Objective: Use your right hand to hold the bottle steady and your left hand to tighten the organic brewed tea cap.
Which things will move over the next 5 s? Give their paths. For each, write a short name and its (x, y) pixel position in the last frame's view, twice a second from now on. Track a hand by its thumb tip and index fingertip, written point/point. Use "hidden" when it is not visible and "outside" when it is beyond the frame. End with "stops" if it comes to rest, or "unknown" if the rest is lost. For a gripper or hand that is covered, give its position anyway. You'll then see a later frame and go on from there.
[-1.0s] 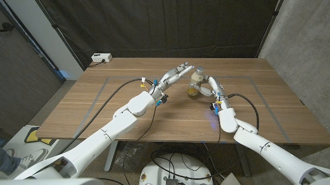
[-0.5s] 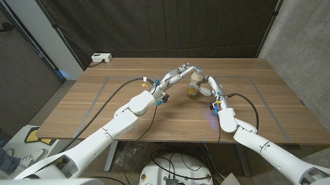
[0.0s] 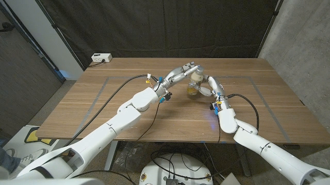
left robot hand: (199, 66)/(194, 63) (199, 65)/(192, 61) (195, 66)/(189, 62) (195, 68)/(188, 64) (198, 67)/(192, 63) (203, 66)/(197, 61) (199, 66)/(192, 62) (195, 67)/(187, 63) (193, 68)/(186, 64) (195, 68)/(188, 64) (198, 67)/(191, 63)

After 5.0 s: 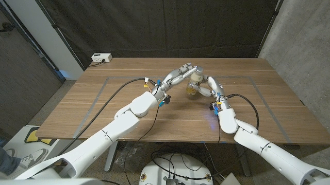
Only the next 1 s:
left robot hand: (198, 67)/(191, 63) (198, 65)/(191, 61) (185, 64)/(178, 60)

